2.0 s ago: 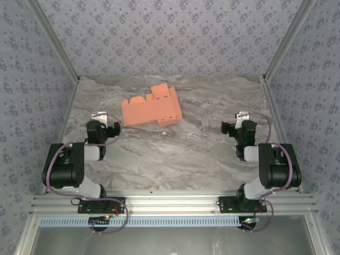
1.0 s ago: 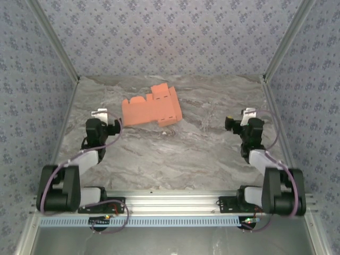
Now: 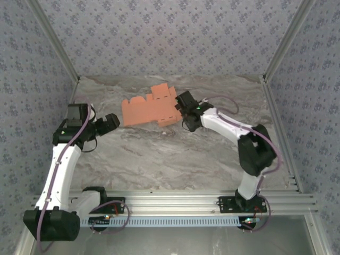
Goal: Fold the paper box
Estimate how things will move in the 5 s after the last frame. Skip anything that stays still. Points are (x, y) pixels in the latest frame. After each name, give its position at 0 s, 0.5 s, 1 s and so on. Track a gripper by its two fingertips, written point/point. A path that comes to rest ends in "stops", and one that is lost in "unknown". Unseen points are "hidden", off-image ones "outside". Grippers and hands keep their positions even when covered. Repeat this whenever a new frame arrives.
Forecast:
orange paper box: (154, 108) (151, 110) (156, 115) (164, 122) (170, 129) (176, 136) (176, 139) (174, 140) (179, 127) (179, 123) (182, 126)
robot's left gripper: (99, 131)/(116, 122) (102, 137)/(118, 127) (107, 132)/(121, 122) (126, 130)/(139, 122) (135, 137)/(150, 135) (144, 133)/(155, 133) (149, 130)/(153, 131) (147, 129)/(154, 131) (152, 127)/(152, 127) (155, 127)/(155, 127) (155, 127)/(155, 128)
robot's right gripper: (182, 108)/(192, 123) (173, 122)/(175, 127) (183, 116)/(183, 116) (196, 115)/(196, 115) (202, 123)/(202, 123) (202, 122)/(202, 122) (202, 120)/(202, 120) (201, 120)/(201, 120) (202, 117)/(209, 116) (181, 112)/(189, 123) (166, 108)/(171, 118)

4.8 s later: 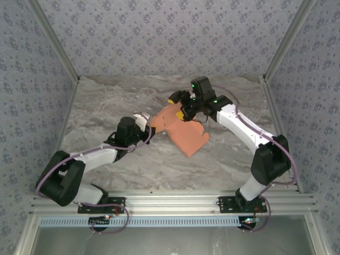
orange paper box: (182, 127) (181, 124) (181, 126) (181, 128) (182, 124) (182, 126) (182, 127) (185, 132) (189, 131) (187, 126) (188, 123)
robot's left gripper: (155, 127)/(155, 127) (154, 129)/(154, 129) (154, 130)/(154, 130) (154, 130)/(154, 130) (155, 130)/(155, 130) (155, 129)/(155, 129) (155, 129)/(155, 129) (154, 129)/(158, 131) (154, 128)/(161, 131) (149, 130)/(157, 132) (153, 130)/(164, 135)
robot's right gripper: (169, 102)/(176, 114) (168, 109)/(171, 114) (167, 108)/(173, 117) (160, 115)/(165, 121) (169, 119)/(173, 122) (174, 104)/(182, 112) (172, 107)/(176, 115) (177, 114)/(178, 116) (178, 116)/(178, 117) (177, 112)/(177, 113) (176, 113)/(177, 114)

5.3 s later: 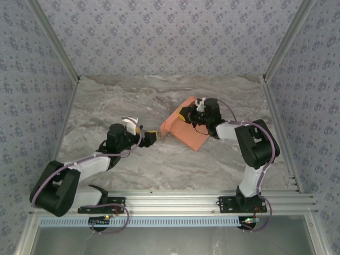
orange paper box: (189, 123) (190, 124) (191, 124) (192, 125) (194, 127) (191, 125) (188, 126) (187, 126) (186, 128) (186, 130) (186, 132)
robot's left gripper: (143, 127)/(156, 132) (148, 124)/(160, 131) (161, 128)/(171, 138) (167, 130)/(171, 134) (169, 134)/(173, 138) (167, 136)/(172, 140) (164, 136)/(168, 140) (164, 134)/(167, 136) (158, 130)/(167, 134) (158, 129)/(168, 134) (165, 128)/(171, 132)
robot's right gripper: (177, 112)/(178, 113) (177, 114)/(177, 115) (177, 114)/(177, 115) (180, 116)/(180, 116) (179, 117)/(180, 117) (178, 116)/(178, 117) (174, 115)/(174, 115) (172, 117)/(172, 117) (172, 118)/(172, 118) (172, 119)/(172, 119) (171, 120)/(172, 122)

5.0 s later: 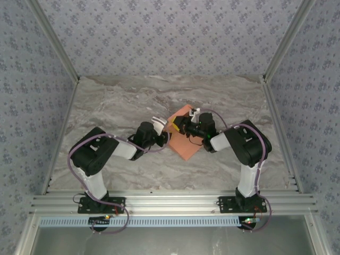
orange paper box: (186, 132) (188, 130) (187, 123) (192, 133) (192, 140) (191, 141) (190, 141) (189, 141) (189, 142) (190, 142) (184, 141)
robot's left gripper: (165, 128)/(171, 132) (166, 127)/(172, 130) (171, 124)/(176, 126) (174, 128)/(179, 132) (174, 130)/(178, 135) (172, 129)/(176, 134) (173, 132)/(176, 136) (173, 132)/(176, 136) (173, 131)/(176, 136) (172, 131)/(176, 136) (167, 129)/(171, 135)
robot's right gripper: (171, 120)/(172, 122) (178, 117)/(181, 120) (183, 138)/(188, 133) (190, 129)/(196, 127) (197, 126)/(204, 130) (212, 124)/(222, 124) (197, 133)/(203, 126) (196, 130)/(202, 120) (195, 131)/(199, 124) (192, 135)/(197, 127) (215, 124)/(224, 118)

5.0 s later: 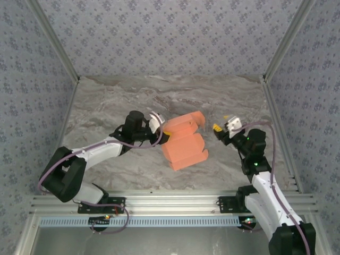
orange paper box: (184, 141) (183, 146) (183, 152) (183, 150) (184, 147) (186, 144) (189, 141) (192, 139) (194, 139) stops
robot's left gripper: (167, 129)/(171, 135) (170, 136)/(172, 143) (170, 138)/(172, 145) (169, 135)/(172, 141) (169, 133)/(172, 139) (170, 133)/(174, 138) (172, 131)/(177, 135) (176, 133)/(181, 136) (176, 133)/(181, 136) (175, 135)/(180, 138) (175, 131)/(180, 135)
robot's right gripper: (214, 124)/(223, 118) (208, 128)/(215, 120) (196, 140)/(201, 131) (194, 136)/(198, 129) (193, 133)/(197, 127) (191, 130)/(195, 126) (191, 124)/(196, 120) (191, 119)/(196, 116) (195, 116)/(197, 115) (191, 123)/(197, 119) (193, 127)/(200, 121)

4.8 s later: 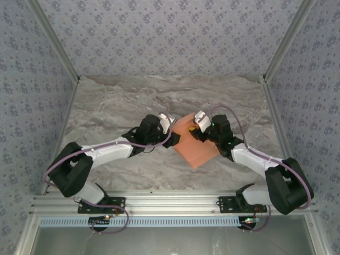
orange paper box: (194, 140) (195, 140) (198, 137) (193, 141) (186, 153) (184, 157) (184, 156) (185, 157) (185, 156) stops
robot's left gripper: (175, 133)/(180, 136) (176, 132)/(181, 136) (178, 129)/(183, 132) (172, 129)/(177, 134) (175, 136)/(176, 143) (175, 139)/(176, 146) (174, 137)/(175, 145) (176, 137)/(177, 145) (176, 136)/(177, 144) (176, 136)/(176, 143) (176, 133)/(177, 140)
robot's right gripper: (191, 127)/(198, 121) (194, 124)/(200, 120) (196, 117)/(203, 113) (198, 126)/(206, 117) (199, 141)/(202, 129) (196, 145)/(197, 137) (194, 140)/(196, 133) (195, 147)/(196, 137) (196, 151)/(197, 141) (195, 145)/(197, 138) (194, 146)/(201, 127)

